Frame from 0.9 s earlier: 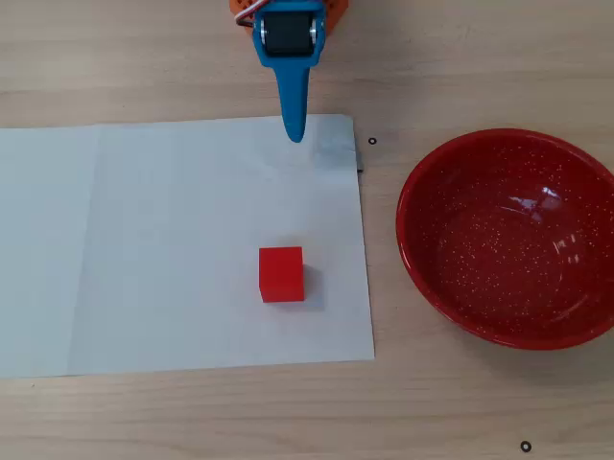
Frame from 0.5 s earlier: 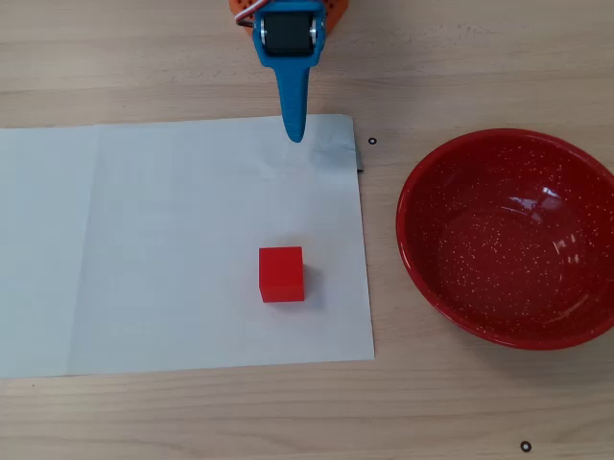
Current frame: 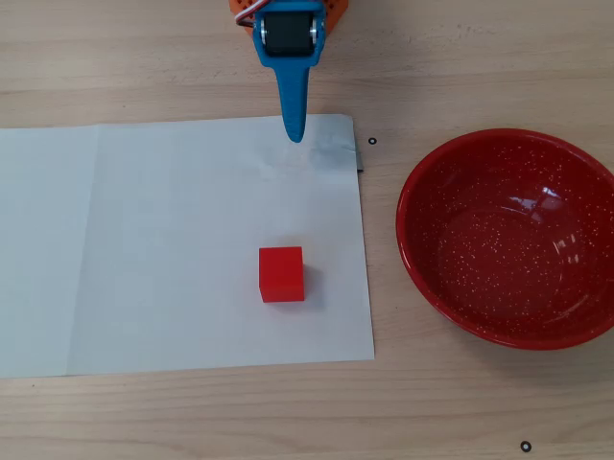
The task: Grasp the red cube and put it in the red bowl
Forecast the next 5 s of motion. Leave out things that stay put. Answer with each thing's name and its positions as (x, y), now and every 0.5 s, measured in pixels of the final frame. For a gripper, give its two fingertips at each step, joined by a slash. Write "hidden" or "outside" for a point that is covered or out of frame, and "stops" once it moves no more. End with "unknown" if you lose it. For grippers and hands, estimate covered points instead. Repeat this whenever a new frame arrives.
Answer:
red cube: (281, 274) (281, 274) (281, 274) (281, 274) (281, 274) (281, 274) (281, 274) (281, 274) (281, 274) (281, 274) (282, 261)
blue gripper: (296, 141)/(296, 137) (291, 122)/(291, 119) (281, 151)/(282, 139) (272, 180)/(274, 159) (263, 234)/(268, 180) (267, 294)/(272, 199) (271, 333)/(277, 224) (272, 350)/(277, 238) (274, 355)/(278, 244) (275, 334)/(278, 245) (275, 294)/(278, 243)

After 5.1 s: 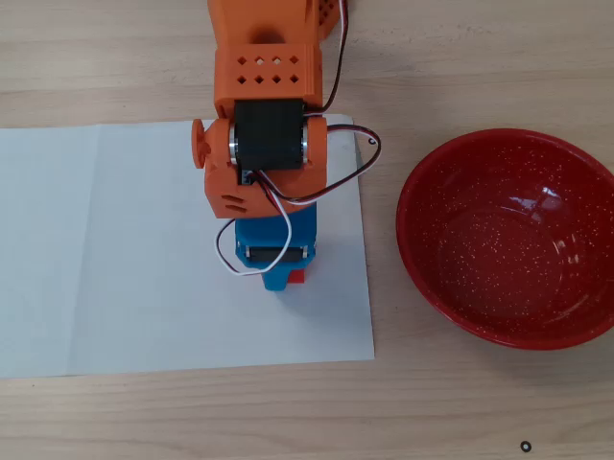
red cube: (282, 258) (276, 226) (341, 177) (483, 153) (504, 227) (516, 272) stops
blue gripper: (275, 286)/(278, 242) (268, 258)/(273, 210) (335, 213)/(334, 162) (491, 178)/(471, 129) (524, 182)/(496, 143) (500, 161)/(474, 129) (394, 102)/(382, 72) (321, 93)/(319, 78) (310, 157)/(309, 150) (298, 149)/(298, 149) (297, 146)/(297, 144)

